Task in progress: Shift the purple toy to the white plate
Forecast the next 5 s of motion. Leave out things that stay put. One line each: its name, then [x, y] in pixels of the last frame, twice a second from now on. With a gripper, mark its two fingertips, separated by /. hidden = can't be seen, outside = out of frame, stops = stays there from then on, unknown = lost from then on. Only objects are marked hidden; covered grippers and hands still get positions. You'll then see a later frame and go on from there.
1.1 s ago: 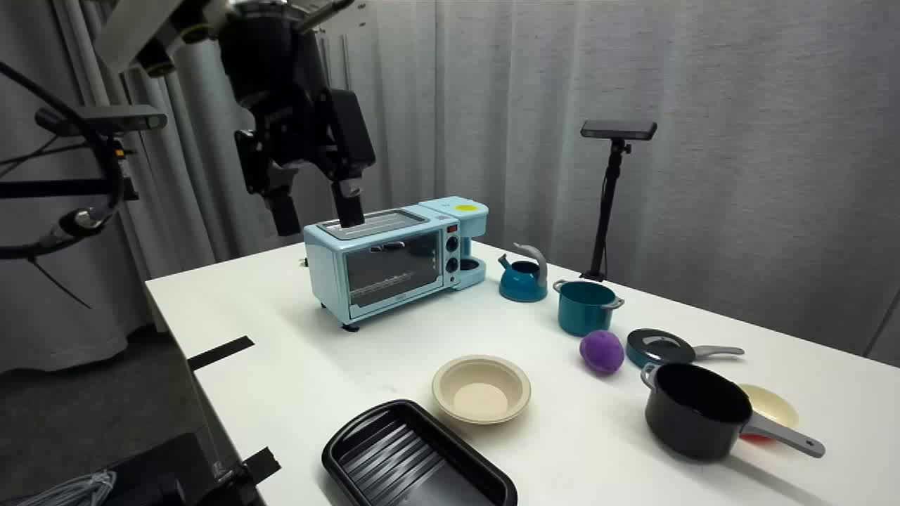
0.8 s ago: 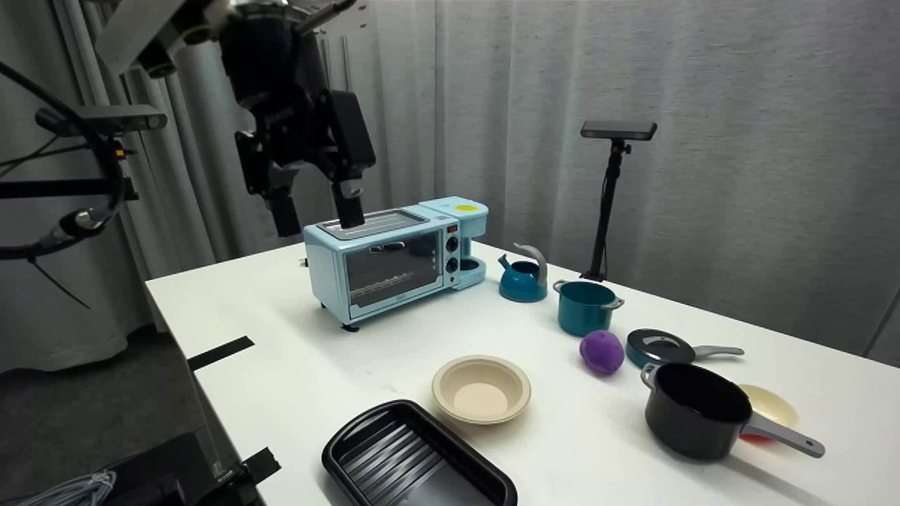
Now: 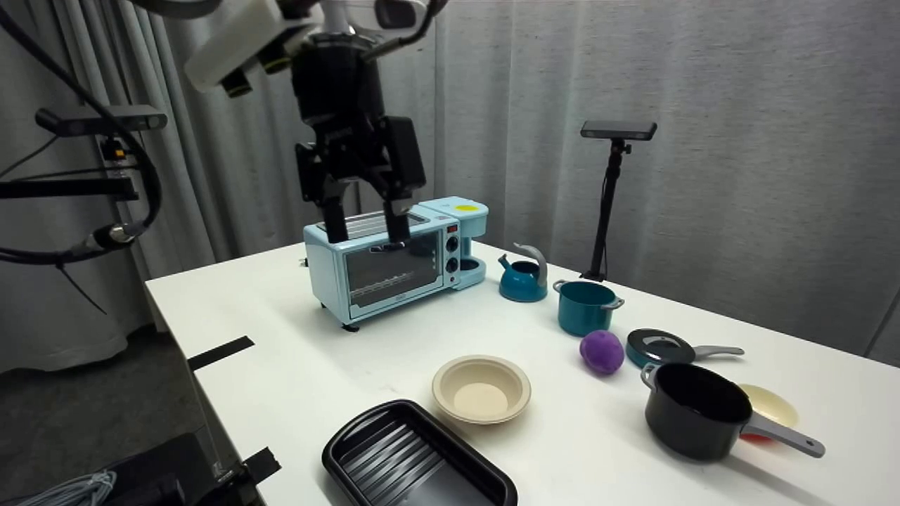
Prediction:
purple plush toy: [602, 351] [602, 351] [602, 351] [602, 351] [602, 351] [602, 351] [607, 354] [615, 351] [642, 313] [628, 268] [546, 276]
gripper: [396, 242]/[339, 242] [506, 261]/[448, 252] [576, 273]/[524, 261] [592, 298]/[547, 286] [605, 303]/[559, 293] [603, 332]/[559, 321] [614, 359]/[571, 348] [619, 358]/[597, 353] [639, 320]/[631, 318] [645, 267]/[635, 264] [550, 270]/[541, 267]

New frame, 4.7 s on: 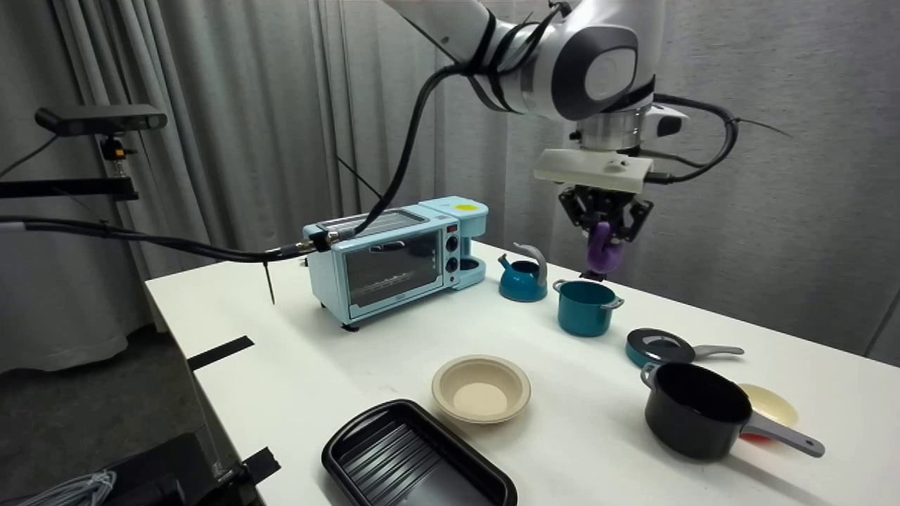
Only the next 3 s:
purple plush toy: [605, 249] [495, 300] [479, 341] [460, 365] [474, 374] [497, 380] [510, 384]
cream bowl-shaped plate: [481, 391] [481, 391] [481, 391] [472, 374] [484, 378] [501, 389] [512, 395]
gripper: [605, 254]/[596, 251] [491, 301]/[483, 298] [476, 345]/[468, 342] [454, 370]/[447, 367] [477, 382]/[463, 377] [512, 372]/[473, 357] [558, 345]/[510, 328]

